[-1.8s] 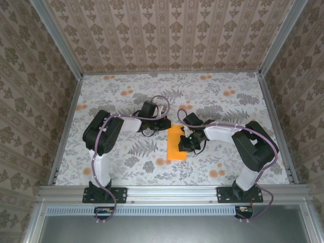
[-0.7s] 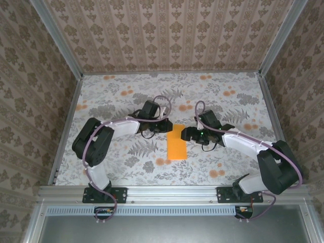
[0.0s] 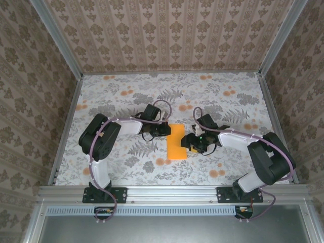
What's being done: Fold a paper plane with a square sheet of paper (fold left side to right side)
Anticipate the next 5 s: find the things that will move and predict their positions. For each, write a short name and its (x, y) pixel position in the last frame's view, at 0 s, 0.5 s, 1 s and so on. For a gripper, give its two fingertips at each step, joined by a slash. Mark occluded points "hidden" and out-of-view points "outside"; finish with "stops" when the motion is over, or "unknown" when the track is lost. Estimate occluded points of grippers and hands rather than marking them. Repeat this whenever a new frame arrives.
robot's left gripper: (169, 133)/(170, 133) (170, 133)/(170, 133) (167, 132)/(171, 132) (167, 135)/(175, 141) (175, 153)/(183, 164) (176, 148)/(184, 161) (181, 154)/(182, 155) (180, 152)/(180, 152) (173, 149)/(173, 149) (171, 146)/(171, 146) (169, 146)/(169, 146)
robot's right gripper: (181, 146)/(189, 150) (181, 148)/(187, 152) (179, 145)/(183, 148) (177, 137)/(181, 140) (177, 135)/(180, 138) (177, 134)/(180, 136) (177, 134)/(181, 137) (177, 132)/(182, 136) (185, 125)/(190, 129) (183, 152)/(183, 152) (182, 155)/(183, 156)

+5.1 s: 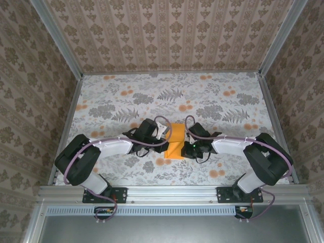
robot's left gripper: (168, 146)/(168, 146) (167, 145)/(167, 145) (166, 144)/(166, 144) (167, 143)/(167, 143) (166, 144)/(166, 144) (167, 144)/(167, 144) (167, 144)/(167, 144) (167, 144)/(167, 144) (167, 144)/(167, 144) (165, 138)/(167, 138) (171, 151)/(172, 151)
robot's right gripper: (182, 155)/(183, 156) (182, 155)/(183, 156) (182, 156)/(183, 156) (182, 156)/(183, 156) (182, 156)/(183, 156) (182, 146)/(183, 146) (173, 140)/(173, 140) (174, 143)/(174, 144) (176, 146)/(176, 146) stops

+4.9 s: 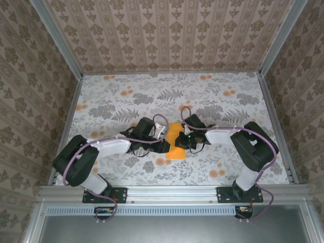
robot's left gripper: (170, 149)/(171, 149) (170, 155)/(171, 155) (169, 156)/(169, 156) (165, 156)/(165, 156) (168, 155)/(168, 155) stops
robot's right gripper: (176, 146)/(176, 146) (176, 146)/(176, 146) (176, 146)/(176, 147) (176, 147)/(176, 147) (176, 147)/(176, 147) (176, 144)/(176, 144) (173, 152)/(173, 152) (173, 152)/(174, 152) (178, 150)/(179, 150) (188, 144)/(188, 144) (184, 139)/(184, 139)

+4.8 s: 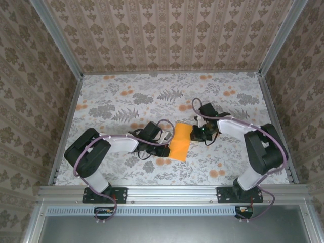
orange paper sheet: (181, 142) (180, 142) (179, 142) (179, 142) (179, 142) (180, 142) (180, 142) (180, 142) (180, 140) (180, 114) (178, 99)
robot's left gripper: (168, 154)/(168, 154) (168, 154)/(168, 154) (174, 150)/(174, 150) (171, 153)/(171, 153) (161, 156)/(161, 156) (162, 141)/(168, 142) (171, 140)/(173, 140) (171, 138)/(171, 138) (165, 135)/(170, 135) (154, 113)/(163, 112) (166, 106)/(169, 107)
robot's right gripper: (191, 140)/(192, 140) (180, 148)/(180, 148) (180, 147)/(180, 147) (180, 147)/(181, 147) (180, 147)/(181, 147) (188, 134)/(198, 137) (188, 137)/(199, 140) (182, 140)/(192, 143) (179, 139)/(179, 139) (183, 110)/(183, 110) (180, 104)/(180, 104)

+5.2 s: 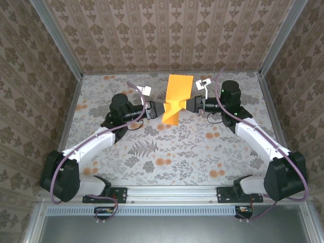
orange paper sheet: (177, 99) hidden (158, 128) (159, 136) (159, 136) (159, 136) (159, 136) (159, 136) (162, 136) (166, 136) (167, 136)
robot's left gripper: (168, 106)/(169, 106) (166, 109)/(166, 109) (157, 128)/(157, 128) (161, 137)/(162, 137) (167, 135)/(176, 136) (146, 137)/(155, 135) (150, 139)/(158, 137) (149, 138)/(157, 136) (153, 138)/(154, 137) (158, 137)/(158, 137) (160, 137)/(160, 137)
robot's right gripper: (180, 104)/(180, 104) (188, 107)/(194, 107) (215, 118)/(233, 123) (222, 121)/(242, 126) (211, 124)/(227, 128) (185, 128)/(198, 130) (184, 131)/(198, 131) (184, 133)/(198, 133) (183, 136)/(196, 134) (165, 159)/(175, 145) (161, 156)/(167, 145)

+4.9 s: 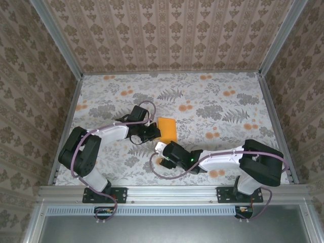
robot's left gripper: (160, 137)/(160, 137) (160, 137)/(160, 137) (154, 131)/(157, 130) (165, 129)/(166, 129) (167, 132)/(167, 132) (167, 132)/(167, 132) (167, 132)/(167, 132) (167, 132)/(167, 132) (167, 132)/(167, 132) (167, 132)/(167, 132) (164, 124)/(165, 124)
robot's right gripper: (162, 158)/(169, 146) (163, 146)/(163, 146) (163, 150)/(163, 150) (163, 150)/(163, 150) (168, 145)/(168, 145) (172, 141)/(172, 141) stops

